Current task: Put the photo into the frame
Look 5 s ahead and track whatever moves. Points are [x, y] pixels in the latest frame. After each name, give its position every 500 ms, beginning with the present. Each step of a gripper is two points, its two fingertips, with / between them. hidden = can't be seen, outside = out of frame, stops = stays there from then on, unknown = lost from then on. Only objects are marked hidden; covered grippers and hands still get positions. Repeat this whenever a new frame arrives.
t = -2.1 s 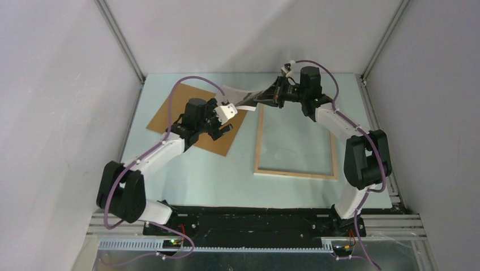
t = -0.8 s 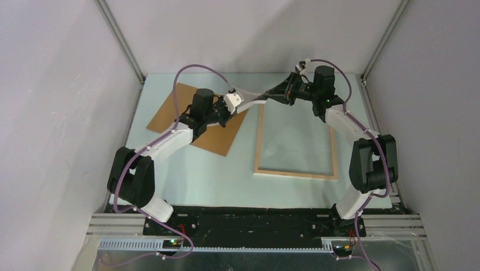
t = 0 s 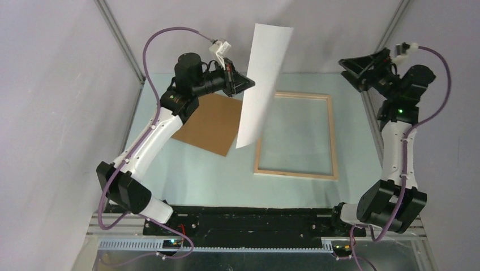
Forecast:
white-backed photo sheet: [263, 84] [282, 122] [274, 129] [277, 131] [281, 132] [285, 133] [288, 133] [291, 133] [295, 133] stops
robot's left gripper: [255, 83]/[255, 83] [267, 94]/[267, 94] [251, 108]/[251, 108] [248, 124]/[248, 124] [255, 115]/[255, 115] [259, 116]/[259, 116] [263, 117]/[263, 117] [267, 116]/[267, 116] [270, 118]/[270, 118] [272, 118]/[272, 118] [270, 121]/[270, 121]
robot's right gripper: [339, 61]/[341, 71] [354, 78]/[355, 91] [350, 83]/[352, 96] [346, 86]/[349, 97] [342, 98]/[350, 108] [337, 117]/[349, 126] [329, 126]/[340, 131] [328, 130]/[339, 135] [327, 132]/[337, 136] stops

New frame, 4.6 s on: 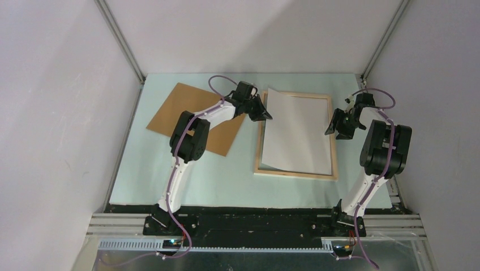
robot's left gripper: [272, 118]/[272, 118] [270, 122]/[271, 121] [266, 124]/[276, 117] [263, 123]/[277, 115] [258, 115]/[274, 110] [231, 115]/[249, 117] [195, 129]/[214, 136] [183, 137]/[202, 145] [187, 136]/[206, 143] [205, 132]/[221, 142] [225, 127]/[239, 136]
robot's right gripper: [326, 133]/[336, 138] [327, 134]/[336, 138] [326, 134]/[336, 138] [326, 134]/[336, 138] [327, 133]/[338, 138] [318, 121]/[332, 124] [263, 132]/[273, 122] [250, 149]/[256, 138] [257, 150]/[263, 138] [266, 141]/[276, 132] [278, 131]/[289, 125]

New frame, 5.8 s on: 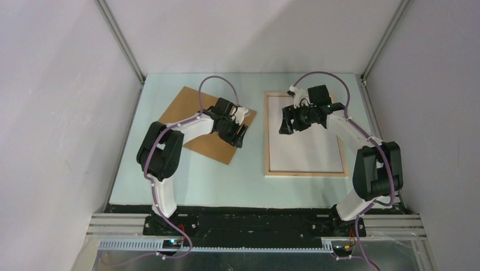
brown backing board: [205, 124] [205, 141] [205, 141] [205, 141] [205, 141] [206, 142] [207, 144] [210, 145] [212, 145] [213, 138] [214, 131]
robot's left gripper: [232, 142]/[242, 148] [222, 169]/[231, 177] [196, 157]/[211, 161] [175, 158]/[192, 153] [175, 160]/[192, 153] [177, 159]/[193, 151] [177, 159]/[193, 151] [177, 155]/[192, 147] [177, 147]/[193, 140] [177, 134]/[192, 129] [181, 122]/[194, 121]
robot's right gripper: [280, 132]/[290, 128] [262, 122]/[272, 117] [241, 123]/[251, 117] [234, 127]/[245, 122] [231, 127]/[242, 124] [228, 126]/[238, 125] [232, 127]/[241, 127] [236, 139]/[246, 138] [237, 149]/[248, 147] [237, 148]/[248, 147] [239, 144]/[248, 147]

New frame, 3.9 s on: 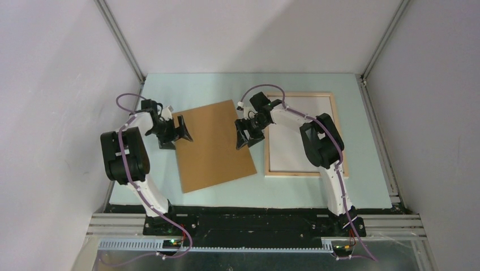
brown backing board: [211, 146] [213, 139] [214, 132] [215, 123] [215, 122] [211, 116] [191, 108] [189, 106] [195, 108] [201, 108] [210, 112]
robot's left gripper: [177, 148]/[193, 140] [177, 135]/[192, 130] [181, 123]/[194, 122] [203, 120]/[213, 121] [201, 118]/[206, 118] [198, 110]/[198, 110] [184, 105]/[184, 105] [185, 104]/[185, 104] [196, 108]/[196, 108] [205, 110]/[206, 110] [218, 112]/[219, 113]
robot's right gripper: [237, 149]/[247, 147] [237, 149]/[248, 147] [239, 145]/[248, 147] [238, 146]/[245, 150] [239, 146]/[245, 150] [239, 140]/[245, 143] [240, 120]/[246, 122] [243, 105]/[251, 108] [244, 92]/[252, 96] [238, 85]/[247, 92] [231, 86]/[240, 93]

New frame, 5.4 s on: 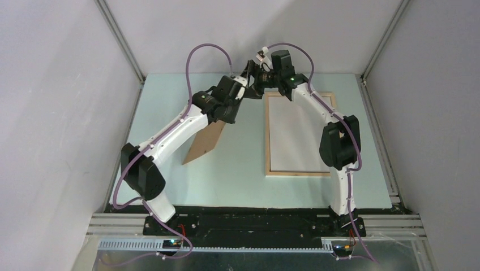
brown backing board: [216, 116] [221, 118] [224, 120] [232, 122] [248, 124] [276, 124] [300, 131] [315, 143] [320, 149] stops
robot's left gripper: [228, 116]/[233, 118] [232, 118]/[241, 122] [236, 121]/[251, 127] [229, 110]/[248, 119] [200, 107]/[219, 111] [209, 114]/[225, 116] [229, 113]/[244, 115] [253, 120]/[266, 122] [261, 128]/[270, 129] [263, 130]/[269, 131] [266, 130]/[268, 130]
robot's right gripper: [230, 88]/[240, 96] [232, 98]/[238, 103] [239, 102]/[240, 103] [250, 108]/[250, 108] [269, 106]/[269, 106] [298, 107]/[298, 107] [337, 124]/[337, 124] [347, 136]/[347, 136] [347, 140]/[347, 140] stops

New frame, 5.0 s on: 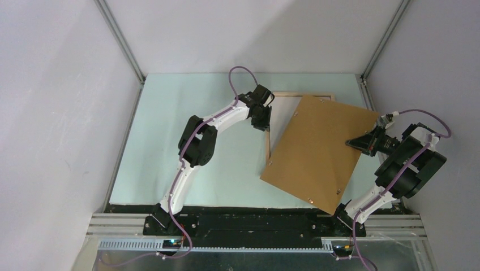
white-backed photo sheet: [303, 133] [299, 134] [291, 135] [274, 136] [263, 139] [256, 138] stops
wooden picture frame: [303, 134] [299, 135] [291, 136] [274, 137] [263, 140] [256, 138] stops
brown backing board: [319, 152] [318, 152] [314, 153] [301, 153] [288, 152] [282, 149] [281, 145] [276, 138] [270, 129] [262, 128] [257, 129]
robot's left gripper: [266, 130]/[269, 130] [263, 130]/[266, 130] [254, 132]/[256, 132] [237, 133]/[239, 133] [224, 136]/[226, 136] [213, 136]/[220, 136] [206, 128]/[222, 127] [225, 121]/[239, 121] [219, 120]/[233, 121] [205, 117]/[220, 119] [203, 118]/[218, 119]
robot's right gripper: [346, 142]/[346, 142] [346, 142]/[346, 142] [341, 141]/[341, 141] [326, 138]/[326, 138] [310, 134]/[310, 134] [304, 130]/[304, 130] [303, 127]/[303, 127] [300, 120]/[300, 120] [293, 111]/[293, 111] [284, 110]/[284, 110] [276, 109]/[276, 109]

